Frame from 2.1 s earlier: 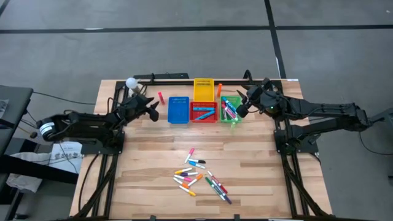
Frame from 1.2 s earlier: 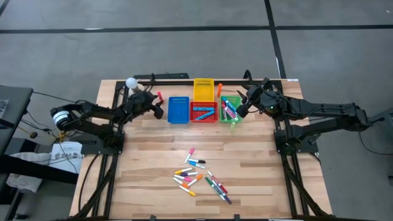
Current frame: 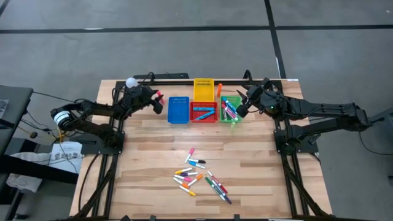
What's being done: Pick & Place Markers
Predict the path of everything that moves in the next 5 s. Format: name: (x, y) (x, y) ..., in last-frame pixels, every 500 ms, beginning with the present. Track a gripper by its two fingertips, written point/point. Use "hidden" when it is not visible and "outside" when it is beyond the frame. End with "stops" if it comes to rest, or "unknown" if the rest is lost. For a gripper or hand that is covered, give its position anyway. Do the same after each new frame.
pink highlighter: (161, 98) (161, 97) (171, 95) (184, 93) (197, 90) (197, 100) (196, 109) stops
robot's left gripper: (160, 91)/(164, 95) (162, 93)/(163, 94) (159, 85)/(160, 86) (172, 79)/(173, 81) (198, 86)/(199, 88) (199, 102)/(200, 104) (199, 104)/(200, 107) (199, 104)/(200, 107) (197, 105)/(198, 109) (197, 104)/(199, 110) (187, 103)/(188, 108)
robot's right gripper: (237, 90)/(241, 86) (237, 90)/(241, 86) (237, 90)/(241, 86) (237, 90)/(241, 86) (237, 90)/(241, 86) (237, 90)/(241, 86) (237, 90)/(241, 86) (237, 90)/(241, 87) (234, 94)/(238, 91) (234, 97)/(238, 94) (246, 100)/(250, 98)

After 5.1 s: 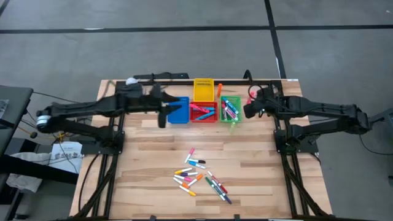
pink highlighter: (251, 98) hidden hidden hidden hidden hidden hidden hidden (234, 86) (212, 101) (204, 109)
robot's left gripper: (181, 100)/(182, 106) (162, 95)/(163, 101) stops
robot's right gripper: (251, 101)/(256, 99) (255, 95)/(260, 95) (248, 93)/(256, 93) (245, 94)/(255, 92) (243, 95)/(253, 94) (246, 94)/(252, 93) (248, 94)/(250, 94) (251, 83)/(253, 83) (229, 83)/(231, 82) (205, 98)/(206, 97) (203, 108)/(205, 104)

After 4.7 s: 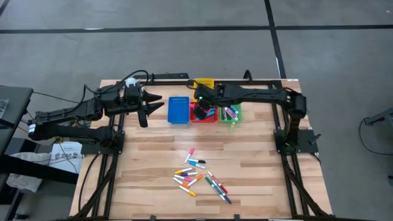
robot's right gripper: (202, 103)/(203, 101) (203, 109)/(206, 105) (198, 108)/(203, 101) (224, 100)/(229, 93) (240, 108)/(247, 103) (229, 131)/(235, 124) (225, 131)/(231, 125) (233, 121)/(238, 114) (238, 120)/(243, 114) (244, 117)/(250, 112) (237, 129)/(242, 123)

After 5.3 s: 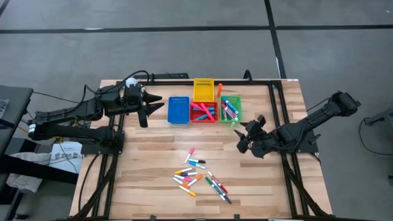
robot's right gripper: (234, 129)/(239, 123) (232, 130)/(238, 124) (231, 128)/(237, 121) (231, 126)/(237, 119) (229, 126)/(236, 120) (229, 126)/(236, 120) (230, 125)/(234, 120) (230, 125)/(231, 124) (225, 128)/(226, 126) (221, 108)/(223, 107) (208, 98)/(210, 97)

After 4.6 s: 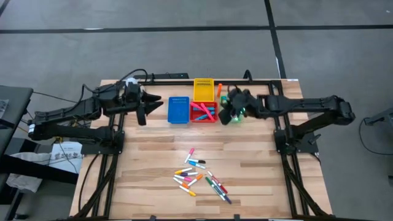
robot's left gripper: (162, 98)/(163, 102) (160, 92)/(161, 97) (159, 91)/(161, 96) (160, 92)/(161, 96) (160, 96)/(162, 101) (162, 103)/(163, 107) (160, 97)/(162, 101) (156, 88)/(160, 92) (151, 69)/(155, 74) (152, 64)/(157, 68) (156, 63)/(160, 67)
robot's right gripper: (221, 103)/(223, 102) (208, 99)/(209, 97) (203, 105)/(205, 103) (204, 107)/(207, 102) (203, 106)/(207, 101) (212, 96)/(215, 92) (223, 75)/(226, 72) (232, 72)/(235, 70) (226, 80)/(229, 76) (224, 81)/(227, 78) (222, 85)/(226, 79)

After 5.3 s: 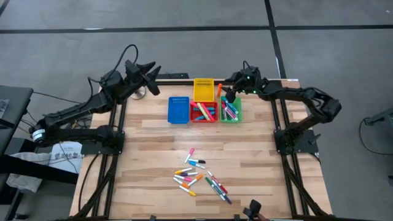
orange highlighter: (219, 90) (219, 90) (219, 90) (219, 90) (219, 90) (221, 87) (219, 76) (216, 88) (214, 105) (214, 109) (214, 110)
robot's left gripper: (156, 62)/(160, 66) (157, 64)/(161, 68) (157, 65)/(161, 69) (157, 65)/(161, 69) (157, 66)/(161, 70) (158, 67)/(162, 71) (158, 67)/(162, 71) (164, 74)/(166, 78) (170, 88)/(172, 92) (172, 92)/(174, 96) (172, 91)/(174, 95)
robot's right gripper: (221, 87)/(225, 81) (219, 88)/(223, 82) (218, 88)/(223, 82) (217, 87)/(221, 81) (217, 86)/(220, 83) (220, 82)/(221, 81) (220, 68)/(221, 67) (212, 89)/(212, 88) (209, 102)/(209, 101) (210, 103)/(210, 102) (211, 106)/(213, 103)

